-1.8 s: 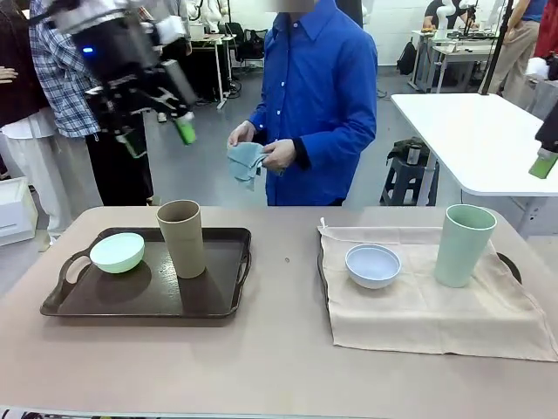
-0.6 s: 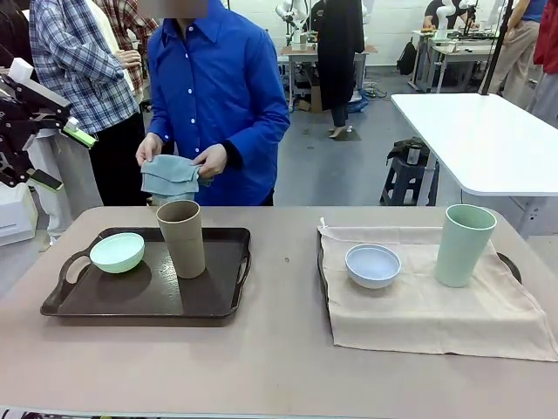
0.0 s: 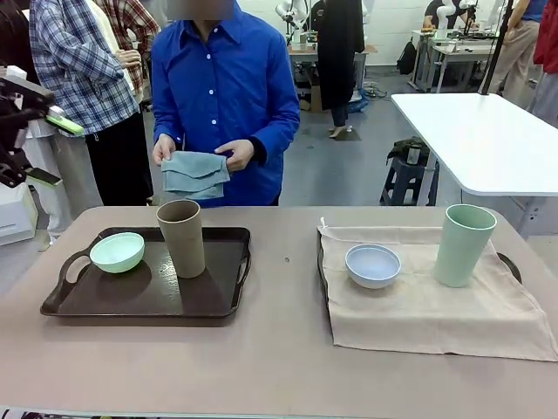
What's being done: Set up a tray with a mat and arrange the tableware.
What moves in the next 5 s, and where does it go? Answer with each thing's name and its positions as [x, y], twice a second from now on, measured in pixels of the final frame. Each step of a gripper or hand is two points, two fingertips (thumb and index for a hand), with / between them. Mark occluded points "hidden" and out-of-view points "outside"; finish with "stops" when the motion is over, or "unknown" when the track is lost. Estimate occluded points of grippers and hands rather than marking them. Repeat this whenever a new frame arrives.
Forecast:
teal cloth mat: [194, 175] [177, 175] [166, 175] [164, 173] [173, 164] [177, 159] [186, 155] [196, 155] [190, 158] [182, 162] [184, 164]
hand on the left: [167, 158]/[160, 163] [147, 160]/[139, 167] [137, 158]/[128, 165] [135, 153]/[127, 161] [150, 134]/[141, 142] [149, 142]/[140, 150] [160, 141]/[154, 150] [176, 123]/[175, 134] [175, 117]/[170, 128] [176, 119]/[167, 130] [178, 123]/[171, 132]
hand on the right: [215, 151]/[226, 162] [201, 155]/[212, 165] [191, 157]/[201, 168] [189, 155]/[200, 166] [208, 166]/[210, 175] [199, 146]/[208, 158] [198, 125]/[203, 136] [189, 115]/[194, 124] [178, 115]/[183, 125] [178, 120]/[185, 131] [186, 119]/[192, 131]
robot's left gripper: [82, 138]/[61, 184] [12, 104]/[27, 166] outside/[8, 186] outside outside outside outside outside [4, 133]/[0, 181] [3, 126]/outside [12, 121]/outside
robot's right gripper: outside outside outside outside outside outside outside outside outside [469, 157]/[448, 125] [393, 188]/[363, 181]

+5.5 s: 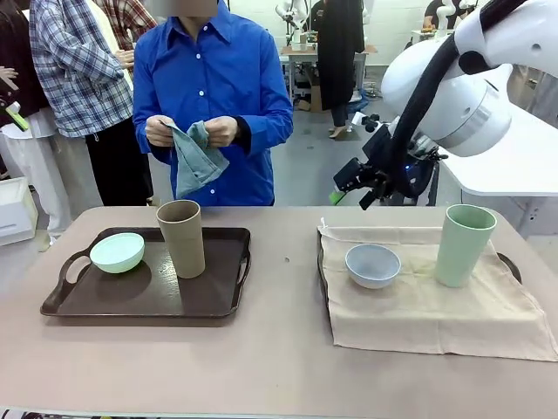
teal cloth mat: [196, 159] [199, 160] [197, 153] [194, 145] [187, 151] [174, 153] [184, 155] [193, 156] [201, 159] [205, 163] [201, 165]
hand on the left: [173, 123]/[172, 133] [152, 121]/[149, 132] [130, 118]/[131, 130] [120, 107]/[127, 118] [128, 97]/[131, 108] [173, 96]/[163, 102] [178, 107]/[170, 113] [184, 119]/[177, 124] [174, 122]/[169, 128] [163, 119]/[160, 127] [196, 117]/[190, 127]
hand on the right: [204, 125]/[208, 134] [232, 122]/[235, 131] [260, 118]/[262, 127] [267, 129]/[267, 139] [256, 158]/[253, 170] [226, 171]/[230, 184] [215, 146]/[220, 157] [204, 122]/[211, 130] [203, 117]/[208, 124] [207, 125]/[208, 131] [202, 123]/[195, 132]
robot's left gripper: [25, 132]/outside [22, 129]/outside [45, 122]/outside [46, 144]/outside [50, 146]/outside [50, 146]/outside [57, 183]/[1, 187] [59, 204]/[7, 209] [71, 212]/[23, 215] [90, 214]/[49, 214] [104, 217]/[67, 218]
robot's right gripper: [360, 208]/[332, 202] [362, 199]/[335, 198] [291, 190]/[281, 207] [249, 207]/[254, 222] [241, 206]/[246, 221] [240, 207]/[246, 222] [227, 227]/[229, 249] [215, 239]/[216, 263] [209, 227]/[208, 252] [201, 227]/[198, 251] [197, 227]/[195, 251]

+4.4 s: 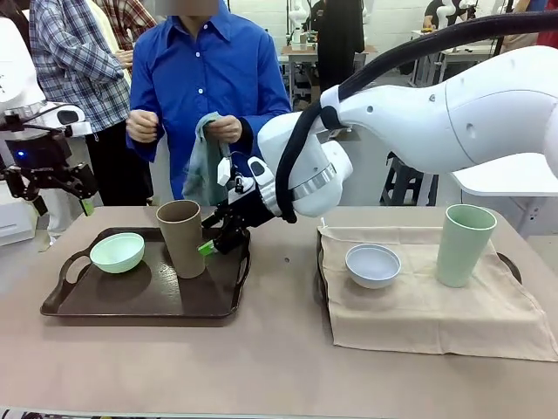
tall brown cup: [183, 238] [183, 238] [183, 238] [183, 238] [183, 238] [183, 236] [179, 235] [162, 238] [150, 245] stops
teal cloth mat: [206, 162] [202, 165] [199, 167] [200, 170] [200, 172] [203, 173] [203, 174] [198, 177] [196, 179] [194, 173] [189, 152]
hand on the left: [157, 120]/[154, 127] [190, 117]/[184, 127] [195, 115]/[187, 127] [194, 123]/[190, 131] [195, 129]/[193, 136] [195, 130]/[196, 138] [183, 132]/[190, 143] [156, 138]/[157, 150] [127, 134]/[128, 147] [125, 130]/[133, 142] [123, 95]/[129, 108]
hand on the right: [208, 125]/[210, 131] [203, 123]/[198, 132] [191, 116]/[191, 132] [199, 127]/[194, 135] [202, 132]/[198, 139] [203, 133]/[204, 141] [209, 133]/[212, 140] [232, 145]/[234, 152] [259, 148]/[260, 159] [263, 136]/[265, 147] [267, 131]/[269, 142]
robot's left gripper: [87, 214]/[44, 215] [101, 215]/[64, 216] [105, 216]/[69, 218] [109, 225]/[74, 227] [119, 232]/[85, 234] [122, 241]/[88, 243] [113, 251]/[96, 252] [111, 251]/[95, 252] [105, 253]/[102, 253] stops
robot's right gripper: [204, 227]/[201, 251] [198, 228]/[195, 251] [195, 228]/[193, 251] [194, 229]/[192, 253] [190, 229]/[190, 253] [191, 226]/[191, 249] [190, 227]/[191, 249] [186, 234]/[188, 249] [180, 235]/[182, 250] [181, 235]/[186, 258] [176, 244]/[177, 266]

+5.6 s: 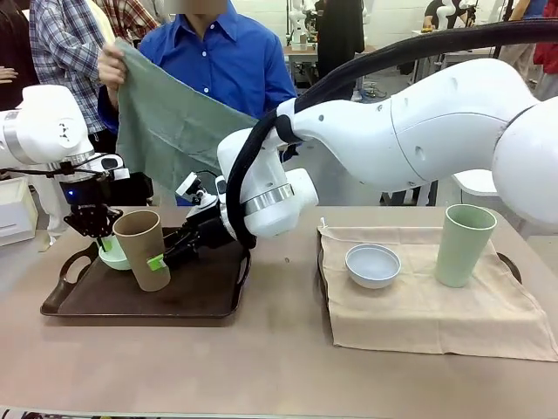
light green bowl: [124, 251] [124, 251] [124, 251] [124, 251] [124, 251] [123, 249] [117, 234] [109, 220] [103, 213] stops
tall brown cup: [143, 250] [143, 250] [141, 250] [141, 250] [139, 249] [147, 241] [182, 227] [203, 220] stops
teal cloth mat: [183, 127] [171, 126] [181, 125] [188, 119] [197, 124] [195, 134] [189, 146] [187, 149] [192, 148] [171, 196] [150, 244]
hand on the left: [122, 53]/[125, 67] [154, 44]/[150, 56] [181, 65]/[175, 74] [176, 94]/[179, 107] [190, 118]/[201, 129] [185, 115]/[193, 127] [161, 95]/[168, 113] [131, 85]/[141, 104] [99, 84]/[117, 102] [69, 162]/[73, 174] [38, 239]/[28, 245]
hand on the right: [272, 125]/[274, 136] [231, 136]/[230, 145] [177, 117]/[180, 125] [196, 102]/[192, 110] [200, 96]/[197, 105] [203, 108]/[199, 118] [212, 131]/[208, 143] [231, 128]/[229, 140] [255, 104]/[257, 113] [248, 169]/[246, 182] [241, 235]/[235, 251]
robot's left gripper: [106, 250]/[105, 250] [107, 250]/[105, 250] [106, 250]/[105, 250] [106, 250]/[105, 250] [106, 250]/[105, 251] [105, 250]/[104, 250] [100, 238]/[98, 238] [83, 209]/[82, 209] stops
robot's right gripper: [164, 245]/[150, 265] [165, 241]/[151, 262] [149, 245]/[138, 269] [146, 260]/[144, 269] [146, 262]/[145, 266] [152, 247]/[150, 269] [193, 231]/[191, 252] [213, 222]/[212, 247] stops

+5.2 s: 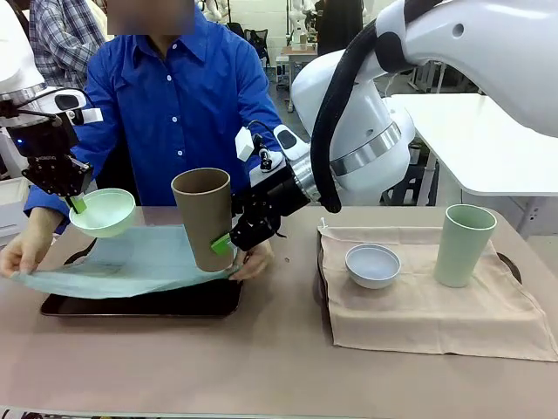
light green bowl: [103, 213] [103, 213] [103, 213] [103, 213] [103, 213] [103, 213] [106, 217] [118, 229] [125, 239] [134, 245] [136, 256]
tall brown cup: [206, 218] [206, 218] [206, 218] [206, 218] [206, 218] [206, 218] [200, 217] [197, 216] [200, 228] [208, 237] [207, 236]
teal cloth mat: [141, 264] [145, 278] [149, 293] [147, 285] stops
hand on the left: [26, 271]/[10, 274] [65, 237]/[53, 244] [105, 203]/[96, 214] [113, 197]/[105, 206] [144, 203]/[138, 212] [174, 209]/[170, 218] [166, 211]/[160, 219] [167, 215]/[161, 223] [175, 213]/[170, 221] [197, 206]/[193, 215] [206, 201]/[202, 210]
hand on the right: [238, 261]/[230, 278] [252, 243]/[245, 258] [265, 224]/[261, 237] [262, 214]/[258, 224] [274, 210]/[273, 219] [286, 207]/[287, 213] [284, 201]/[286, 209] [284, 203]/[285, 210] [292, 202]/[294, 210] [308, 201]/[310, 209] [316, 197]/[319, 207]
robot's left gripper: [80, 211]/[79, 211] [80, 211]/[79, 211] [80, 211]/[79, 211] [80, 211]/[79, 211] [80, 211]/[79, 211] [80, 211]/[79, 211] [84, 216]/[83, 216] [97, 227]/[96, 227] [105, 238]/[104, 238] [114, 243]/[113, 243] [127, 252]/[104, 252]
robot's right gripper: [215, 224]/[213, 248] [215, 224]/[213, 248] [215, 224]/[213, 248] [215, 224]/[213, 248] [215, 224]/[213, 248] [215, 224]/[213, 248] [207, 219]/[208, 242] [199, 223]/[203, 244] [204, 232]/[209, 253] [213, 240]/[214, 259] [214, 236]/[215, 258]

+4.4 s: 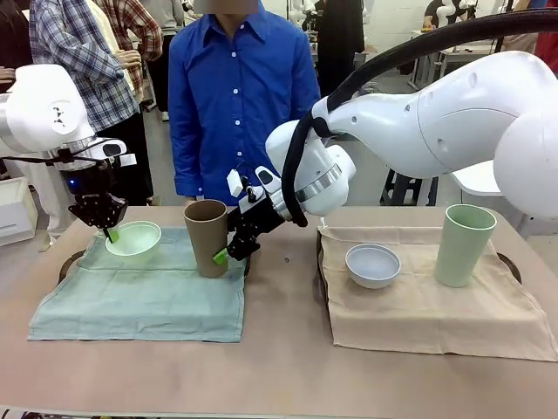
light green bowl: [133, 243] [136, 256] stops
hand on the left: [194, 208]/[189, 216] [210, 201]/[206, 210] [192, 202]/[186, 210] stops
hand on the right: [305, 202]/[307, 209] [320, 197]/[323, 207] [302, 198]/[304, 208] [299, 199]/[302, 208] [296, 200]/[299, 209] stops
robot's left gripper: [114, 241]/[112, 241] [120, 253]/[111, 253] [128, 248]/[100, 248] [121, 242]/[92, 242] [116, 231]/[83, 230] [121, 214]/[89, 208] [128, 188]/[94, 179] [124, 190]/[89, 180] stops
robot's right gripper: [213, 241]/[215, 260] [214, 237]/[214, 258] [217, 234]/[215, 255] [232, 227]/[224, 243] [261, 226]/[246, 241] [335, 221]/[304, 230] [290, 181]/[242, 185] [310, 185]/[259, 190] [303, 183]/[253, 188] [303, 183]/[253, 188] [308, 181]/[258, 187]

